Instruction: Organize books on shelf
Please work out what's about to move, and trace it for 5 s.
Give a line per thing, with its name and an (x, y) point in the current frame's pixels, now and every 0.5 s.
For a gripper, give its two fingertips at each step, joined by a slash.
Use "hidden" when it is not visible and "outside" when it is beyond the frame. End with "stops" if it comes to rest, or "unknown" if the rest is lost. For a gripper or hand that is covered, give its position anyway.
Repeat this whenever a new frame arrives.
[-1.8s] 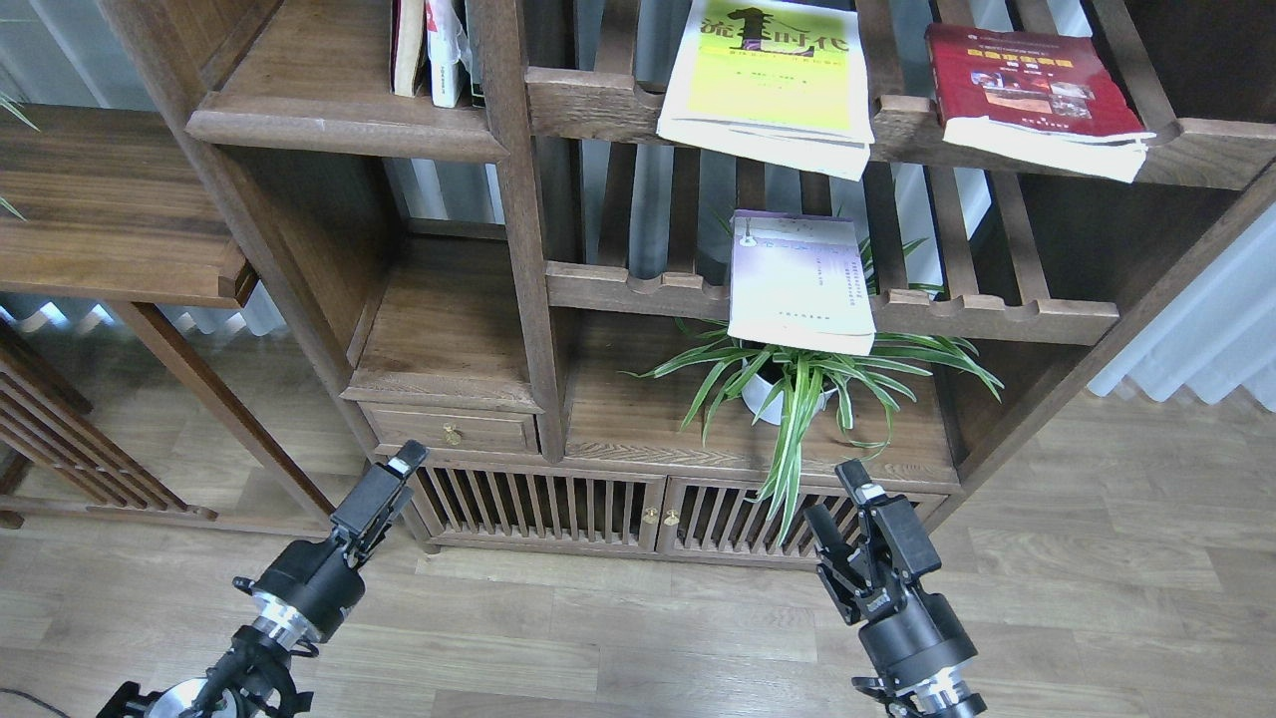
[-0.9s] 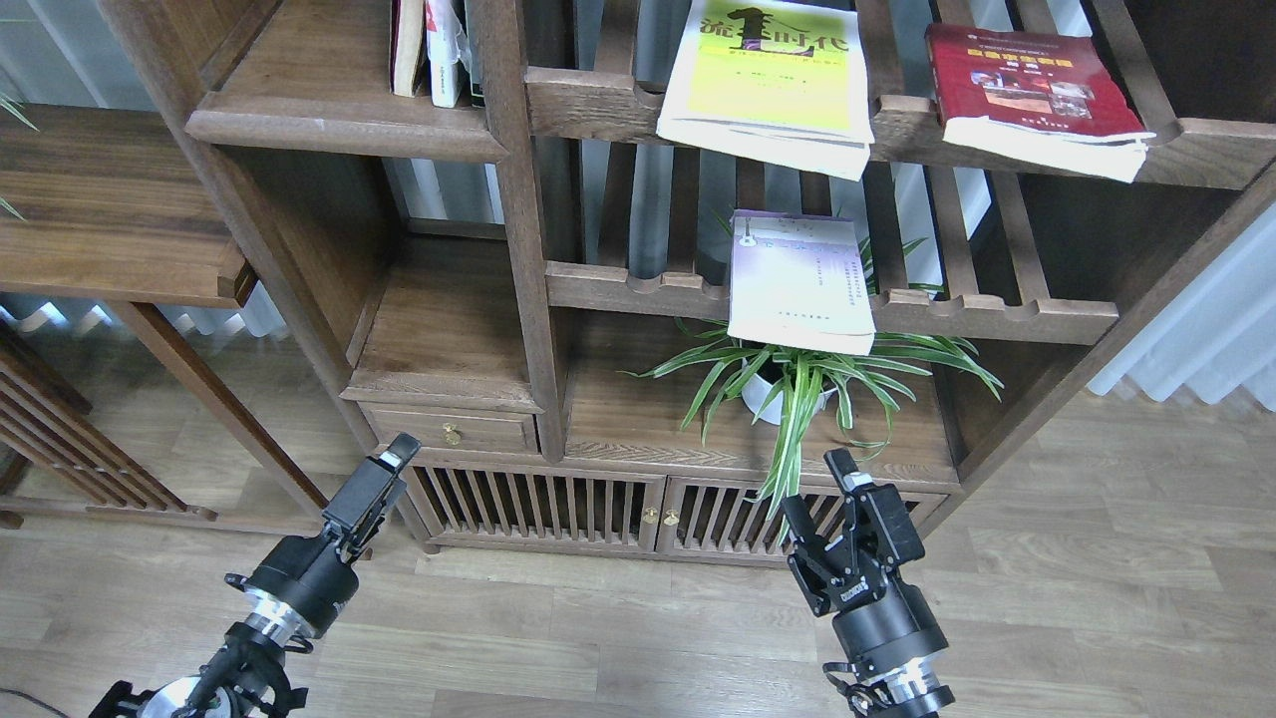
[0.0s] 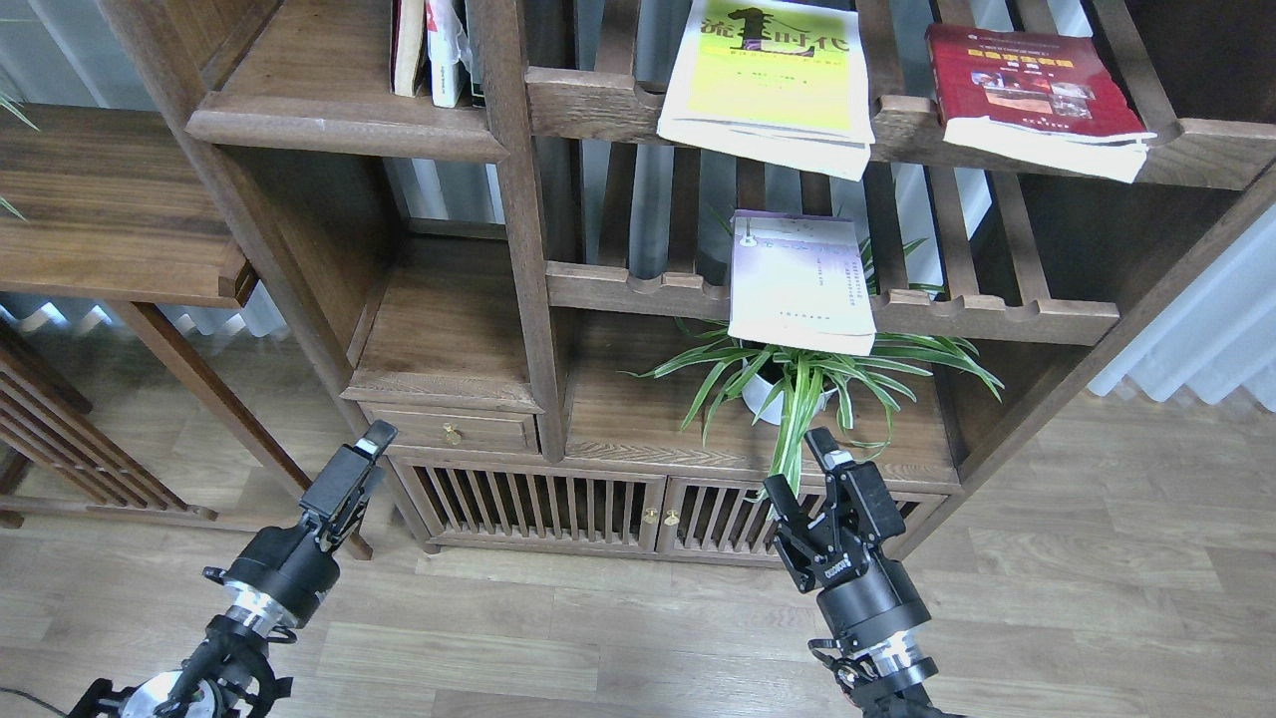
red book: (1039, 100) (1039, 100) (1039, 100) (1039, 100) (1039, 100) (1039, 100) (1039, 100) (1043, 93) (1049, 84) (1058, 75) (1180, 117)
robot's left gripper: (362, 414)/(439, 465) (349, 416)/(427, 465) (338, 415)/(418, 462) (338, 411)/(417, 459) (338, 398)/(417, 445) (336, 401)/(416, 447) (336, 401)/(415, 447) (334, 400)/(413, 446) (331, 399)/(411, 445) (324, 401)/(405, 446) (319, 403)/(400, 447)
robot's right gripper: (829, 440)/(751, 462) (831, 440)/(753, 460) (889, 392)/(807, 410) (1008, 300)/(914, 317) (1023, 171)/(920, 192) (1093, 134)/(986, 152) (1096, 115)/(996, 132) (1085, 98)/(999, 112) (1057, 110)/(1001, 118) (1071, 92)/(1065, 92) (1256, 122)/(1249, 121)

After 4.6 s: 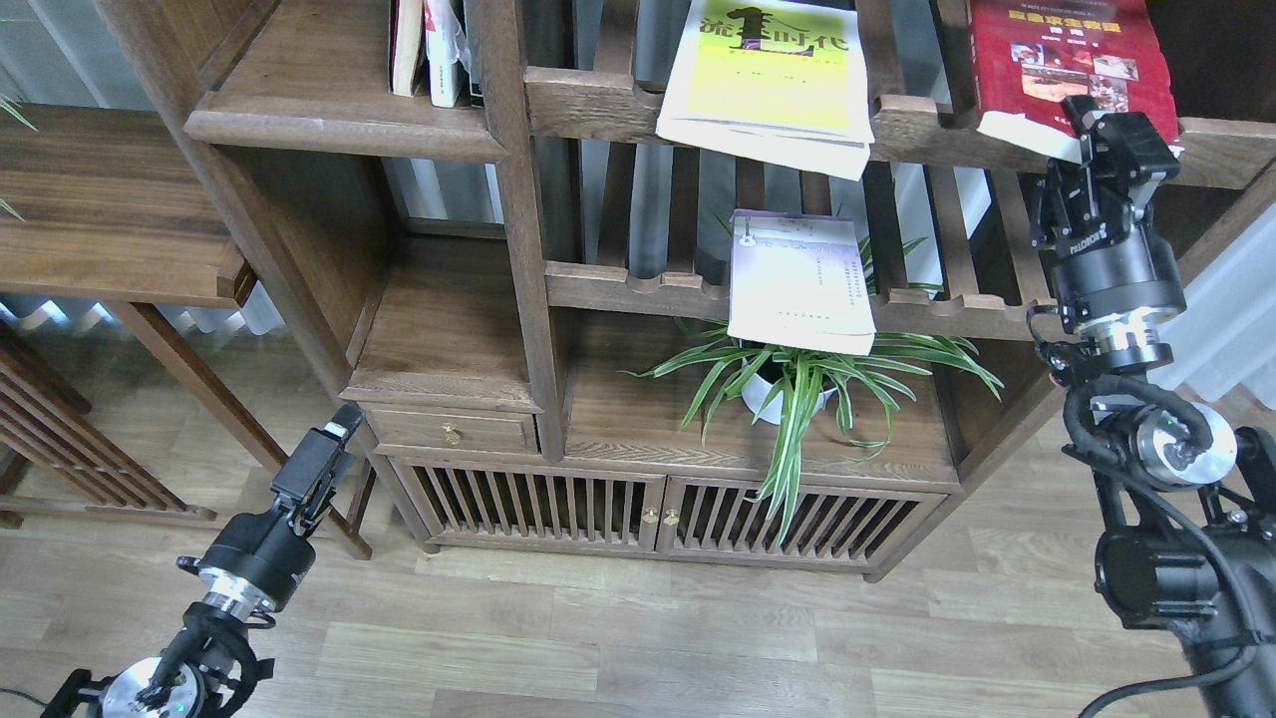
red book: (1073, 68) (1211, 131) (1136, 343) (994, 537) (823, 540) (651, 543) (587, 552) (584, 562) (581, 571) (573, 564) (551, 543)
robot's left gripper: (324, 401)/(405, 446) (318, 404)/(399, 448) (334, 416)/(412, 461) (363, 456)/(436, 502) (429, 488)/(491, 543) (470, 525)/(525, 588) (506, 529)/(562, 589) (552, 527)/(599, 574) (574, 550)/(590, 564) (572, 549)/(575, 552) (541, 524)/(545, 527)
robot's right gripper: (1077, 90)/(1072, 91) outside (1202, 427)/(1196, 426) (996, 573)/(991, 572) (836, 536)/(832, 537) (698, 537)/(693, 539) (629, 568)/(624, 572) (624, 585)/(618, 589) (628, 590)/(622, 594) (633, 589)/(623, 595) (686, 564)/(624, 615)

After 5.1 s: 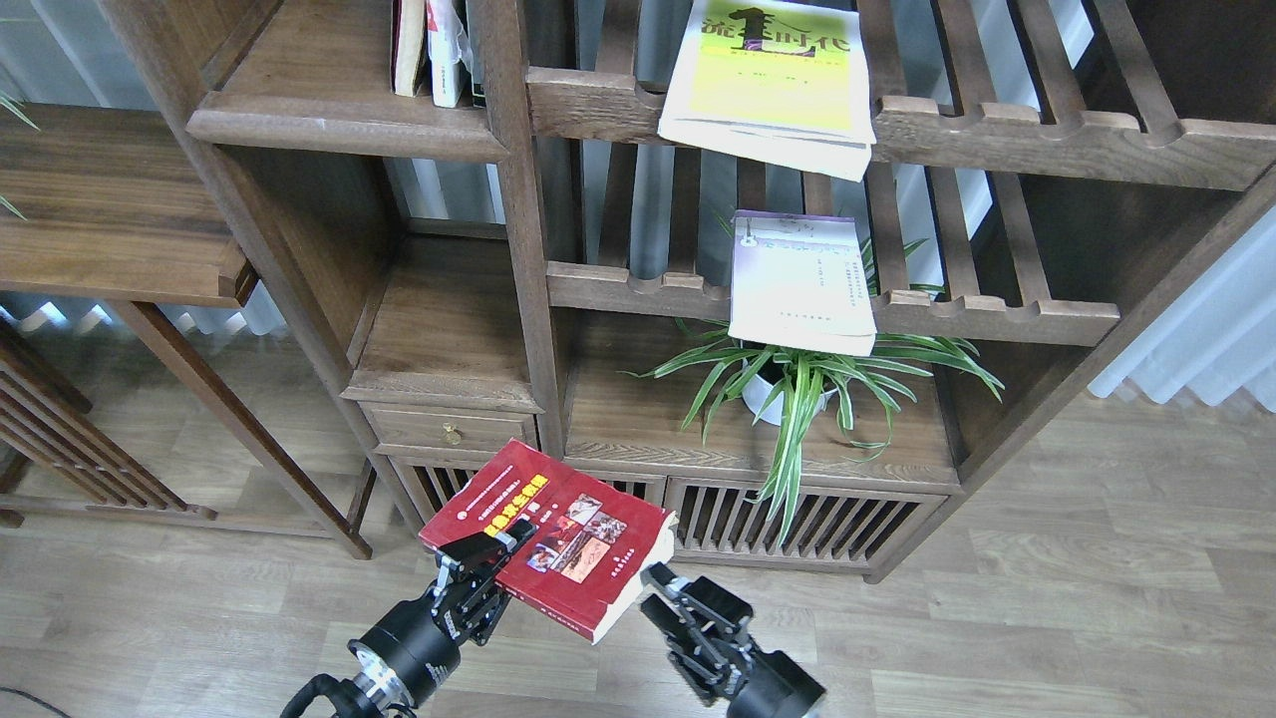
red book: (548, 541) (391, 431) (179, 265) (90, 168) hidden (237, 0) hidden hidden hidden hidden (347, 12)
robot's left gripper: (539, 524)/(542, 527) (364, 536)/(367, 540) (157, 373)/(161, 378) outside outside outside outside outside outside outside outside
robot's right gripper: (691, 565)/(628, 616) (735, 561)/(672, 606) (737, 557)/(676, 603) (734, 564)/(672, 610) (744, 582)/(682, 626) (746, 590)/(684, 634) (737, 584)/(674, 628) (733, 578)/(669, 623) (751, 542)/(685, 580) (773, 513)/(706, 545) (784, 512)/(716, 541)

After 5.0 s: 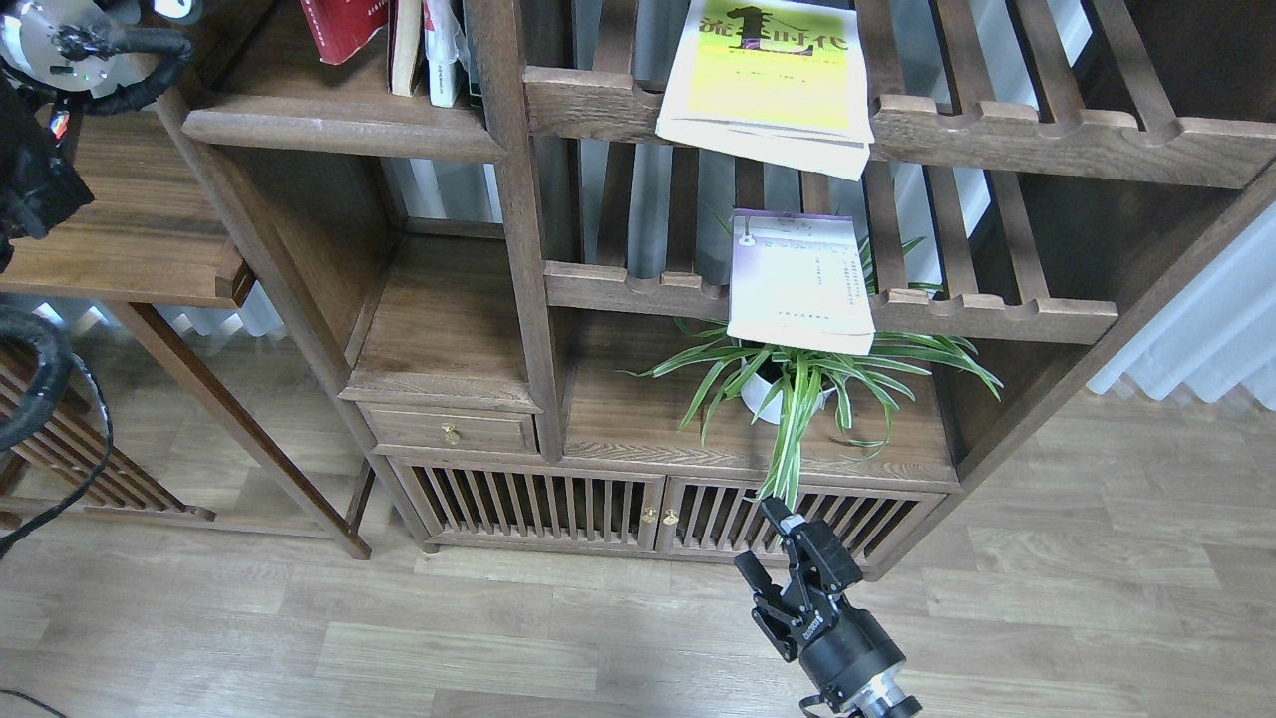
red book: (347, 12) (343, 28) (343, 34) (354, 38) stops
robot's left gripper: outside outside outside outside outside/(130, 18) (215, 198)/(264, 301) (216, 222)/(267, 320) (156, 224)/(215, 318) (161, 218)/(221, 312) (147, 201)/(213, 295) (124, 178)/(196, 275)
robot's right gripper: (784, 512)/(716, 540) (785, 506)/(716, 535) (795, 503)/(726, 530) (834, 467)/(762, 487) (854, 457)/(779, 483) (846, 365)/(764, 398) (822, 287)/(734, 325) (770, 197)/(677, 233) (763, 156)/(671, 192) (786, 98)/(713, 122) (787, 105)/(781, 107)

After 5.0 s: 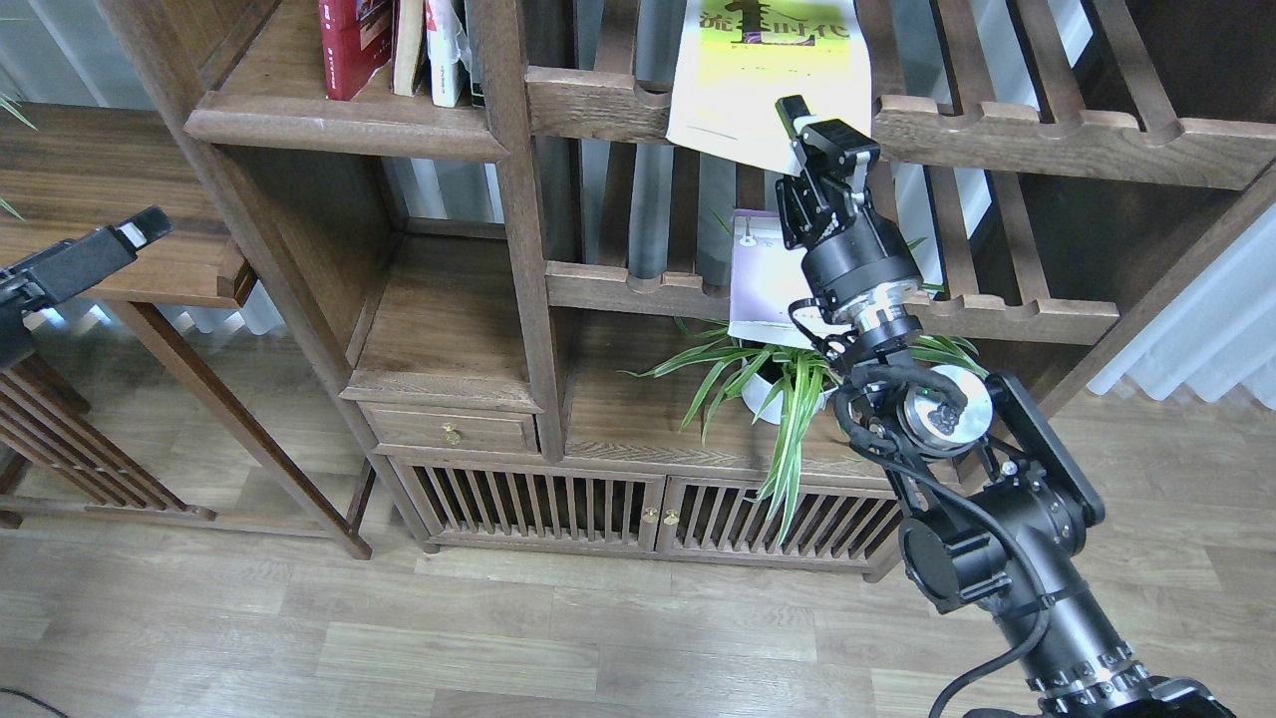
yellow-green book: (770, 64) (940, 130) (1115, 269) (1072, 433) (889, 503) (728, 530) (664, 592) (656, 603) (643, 622) (630, 624) (577, 603)
robot's left gripper: (123, 178)/(195, 274) (134, 200)/(205, 292) (231, 236)/(300, 317) (290, 270)/(356, 347) (471, 437)/(523, 503) (498, 472)/(551, 533) (544, 525)/(593, 582) (554, 590)/(601, 653) (573, 574)/(606, 610) (592, 594)/(597, 600) (551, 571)/(552, 573)
robot's right gripper: (787, 105)/(782, 106) (988, 156)/(982, 155) (1146, 318)/(1141, 317) (1151, 485)/(1145, 484) (939, 546)/(934, 546) (769, 543)/(765, 545) (703, 597)/(698, 600) (702, 605)/(698, 608) (686, 640)/(682, 644) (677, 657)/(672, 661) (729, 630)/(663, 690)

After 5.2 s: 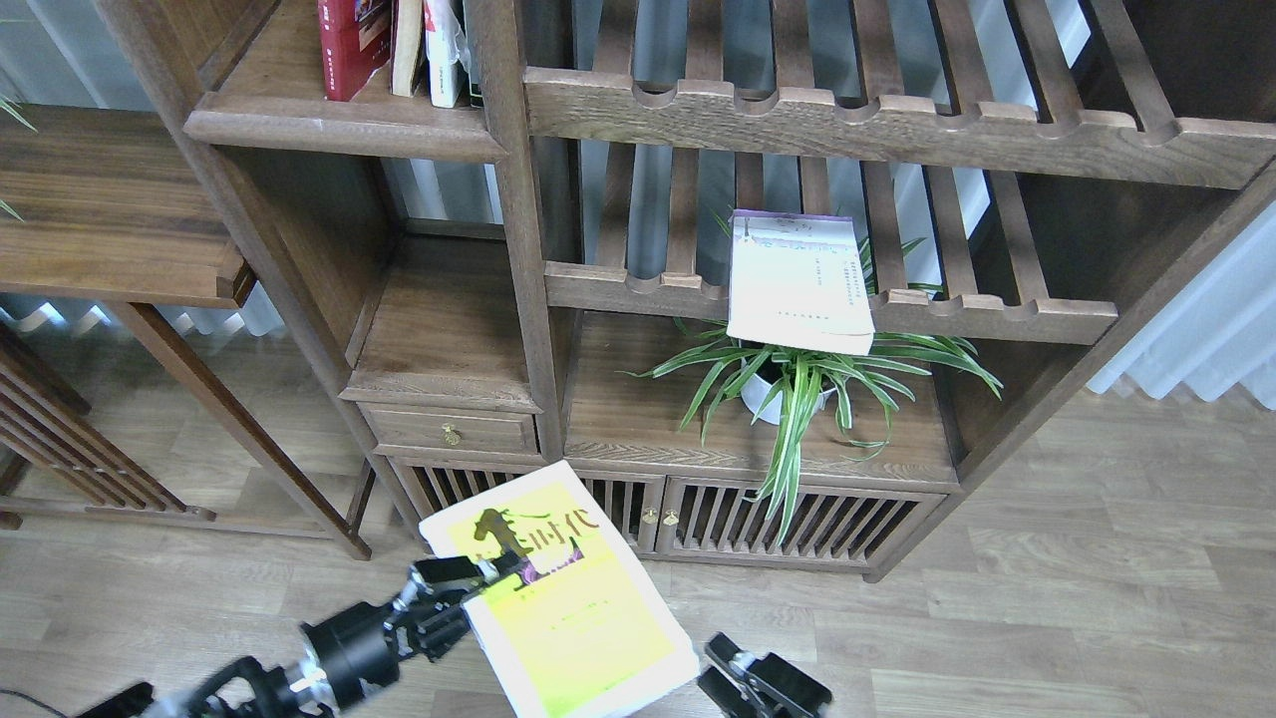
yellow-green book: (560, 596) (344, 427) (221, 235) (110, 43) (140, 12) (195, 2) (275, 3) (295, 3) (332, 12) (334, 17) (327, 29)
robot's left gripper: (516, 548)/(517, 549) (324, 419)/(325, 421) (181, 71)/(184, 75) outside outside outside outside outside outside outside outside
robot's right gripper: (754, 635)/(691, 698) (818, 580)/(752, 631) (828, 545)/(759, 591) (812, 530)/(742, 574) (799, 527)/(729, 570) (799, 524)/(728, 566) (794, 519)/(723, 561) (783, 514)/(711, 553) (779, 512)/(706, 550) (792, 499)/(718, 532) (800, 473)/(726, 500)

